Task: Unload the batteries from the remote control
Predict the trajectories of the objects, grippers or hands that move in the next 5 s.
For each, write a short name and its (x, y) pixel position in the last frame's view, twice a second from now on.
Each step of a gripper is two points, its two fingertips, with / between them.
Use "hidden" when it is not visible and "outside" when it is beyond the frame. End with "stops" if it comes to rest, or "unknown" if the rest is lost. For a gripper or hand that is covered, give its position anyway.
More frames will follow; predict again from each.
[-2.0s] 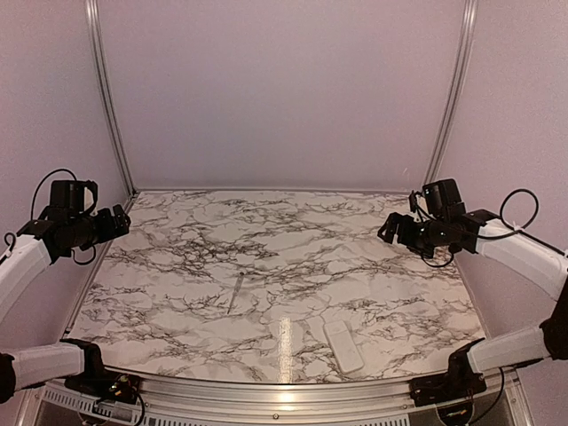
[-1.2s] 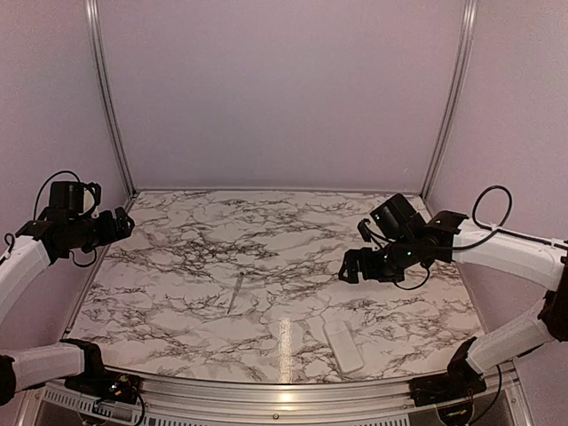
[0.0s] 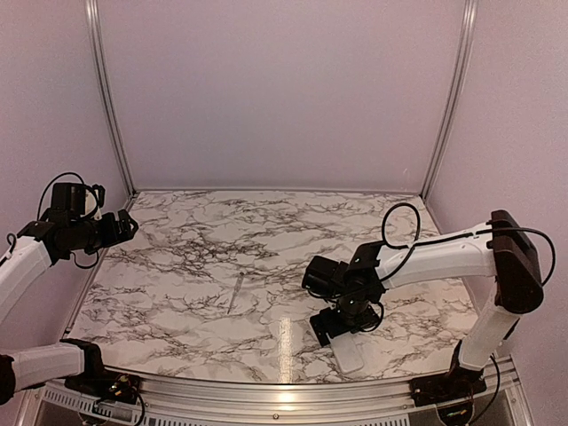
white remote control: (343, 346) (344, 346) (344, 347) (344, 346) (339, 337) (331, 313) (320, 283) (305, 266) (291, 253) (286, 250) (283, 249)
robot's left gripper: (108, 237)/(137, 226) (108, 237)/(137, 226) (108, 237)/(137, 226) (108, 237)/(137, 226) (102, 237)/(129, 226) (118, 228)/(145, 214) (176, 231)/(196, 219) (221, 236)/(239, 225) (255, 249)/(273, 239) (267, 254)/(284, 246) (278, 251)/(289, 245)
robot's right gripper: (321, 342)/(356, 328) (326, 344)/(353, 332) (327, 343)/(348, 334) (327, 342)/(347, 335) (323, 330)/(343, 324) (324, 308)/(345, 305) (307, 266)/(328, 272) (302, 252)/(319, 266) (294, 239)/(305, 258) (291, 235)/(300, 255) (288, 234)/(295, 254)

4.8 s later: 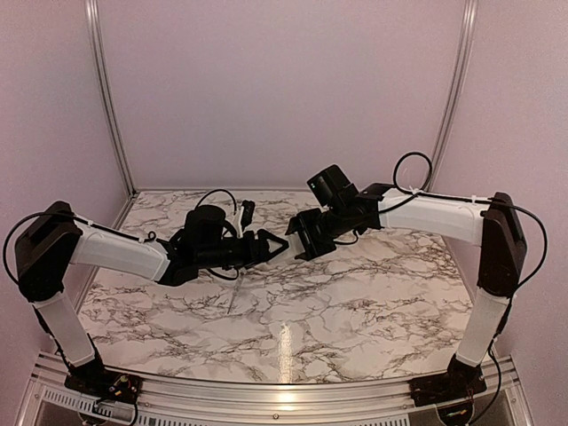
white remote control: (283, 249) (282, 248) (284, 248) (282, 248) (280, 248) (267, 238) (253, 226) (253, 230) (265, 228) (269, 224) (275, 228)
white battery cover: hidden hidden (301, 246) (300, 247) (298, 248) (285, 237) (271, 225) (272, 228) (287, 227) (292, 223) (299, 226)
robot's left gripper: (274, 252)/(288, 245) (283, 252)/(289, 250) (284, 254)/(288, 253) (284, 255)/(288, 253) (281, 256)/(286, 255) (261, 245)/(266, 243) (246, 231)/(250, 229) (250, 236)/(253, 233) (261, 235)/(262, 230) (265, 230)/(265, 226) (272, 234)/(272, 229)
robot's right gripper: (289, 235)/(297, 255) (287, 234)/(295, 255) (284, 228)/(296, 260) (286, 225)/(306, 260) (302, 246)/(333, 267) (311, 239)/(343, 251) (310, 237)/(342, 246) (307, 231)/(337, 240) (292, 214)/(313, 228) (289, 209)/(308, 223) (289, 218)/(303, 229)

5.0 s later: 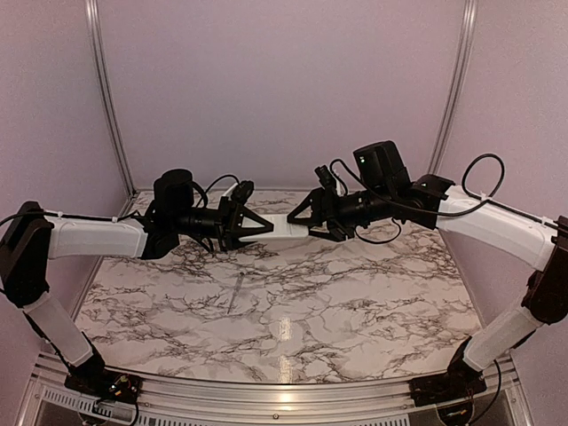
white battery cover: (299, 226) (299, 226) (301, 228) (301, 229) (301, 231) (301, 234) (301, 233) (301, 231) (303, 227) (306, 217) (307, 216)
robot's right gripper: (289, 218)/(303, 229) (290, 221)/(302, 230) (290, 226)/(300, 233) (289, 228)/(298, 234) (288, 228)/(298, 235) (285, 232)/(299, 241) (288, 232)/(299, 239) (289, 231)/(299, 237) (292, 228)/(301, 234) (298, 215)/(300, 218) (297, 216)/(300, 220)

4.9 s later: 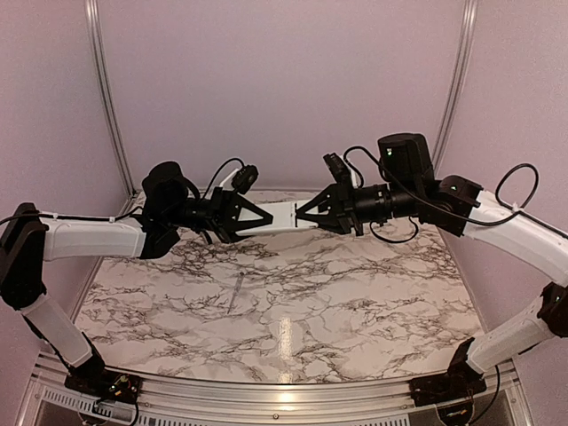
white remote control: (273, 218) (277, 229) (272, 228) (267, 228) (261, 232) (261, 232) (262, 232) (262, 232) (262, 230) (259, 231) (254, 239)
white battery cover: (307, 215) (306, 228) (302, 229) (297, 229) (287, 230) (287, 232) (288, 231) (288, 230) (288, 225) (288, 221) (324, 206)
robot's left gripper: (273, 226)/(272, 222) (275, 236)/(276, 231) (269, 234)/(269, 230) (264, 234)/(265, 230) (258, 237)/(259, 233) (257, 239)/(259, 235) (258, 237)/(260, 233) (258, 237)/(260, 233) (259, 235)/(260, 231) (256, 236)/(258, 232) (253, 244)/(255, 240)
robot's right gripper: (297, 216)/(299, 219) (295, 229)/(303, 235) (294, 230)/(302, 236) (295, 234)/(300, 237) (294, 228)/(297, 230) (288, 221)/(301, 231) (284, 227)/(299, 237) (283, 229)/(292, 235) (285, 234)/(286, 235) (285, 230)/(286, 231) (314, 216)/(316, 217)

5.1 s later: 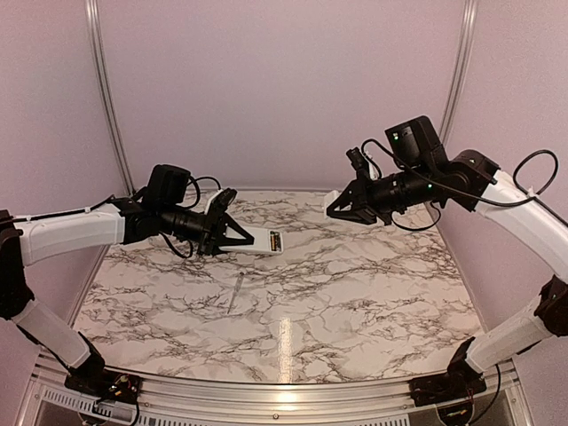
white remote control: (253, 241) (236, 247) (228, 249) (224, 252) (227, 258) (249, 278) (273, 297) (284, 303) (283, 306) stops
white battery cover: (332, 202) hidden hidden (370, 272) stops
robot's left gripper: (250, 245)/(252, 241) (231, 253)/(234, 249) (225, 254)/(228, 249) (220, 257)/(223, 254) (223, 260)/(227, 257) (254, 287)/(258, 283) (276, 300)/(280, 296) (286, 305)/(289, 302) (275, 311)/(291, 302) (258, 298)/(286, 292) (230, 280)/(261, 283)
robot's right gripper: (328, 212)/(329, 213) (355, 241)/(357, 241) (375, 259)/(376, 258) (376, 276)/(381, 272) (354, 280)/(368, 275) (339, 261)/(371, 254) (344, 262)/(375, 260) (342, 261)/(373, 262) (331, 257)/(362, 259) stops

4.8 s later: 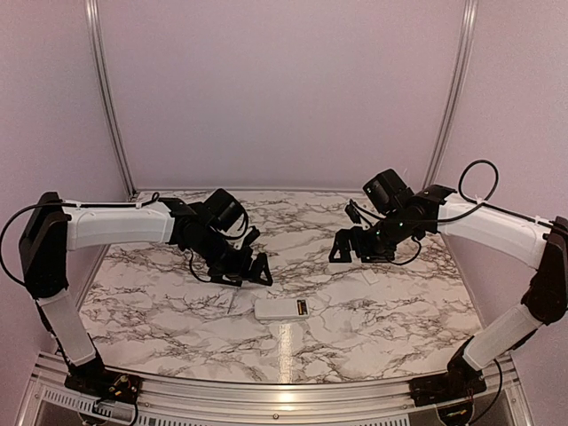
thin clear-handled screwdriver: (236, 292) (236, 292) (236, 292) (236, 292) (235, 292) (249, 278) (260, 254) (271, 223) (285, 220) (295, 229) (304, 239)
robot's left gripper: (241, 285)/(271, 284) (227, 279)/(253, 285) (230, 287)/(248, 293) (229, 292)/(240, 297) (233, 293)/(236, 295) (247, 277)/(250, 278) (256, 259)/(259, 261) (267, 226)/(270, 227) (282, 216)/(285, 218) (296, 244)/(298, 248) (303, 245)/(304, 250)
robot's right gripper: (331, 259)/(361, 260) (333, 258)/(364, 258) (327, 249)/(358, 250) (321, 252)/(351, 252) (320, 252)/(349, 252) (328, 247)/(358, 249) (333, 244)/(363, 248) (332, 209)/(362, 217) (330, 196)/(358, 213) (325, 214)/(344, 240) (323, 216)/(339, 245)

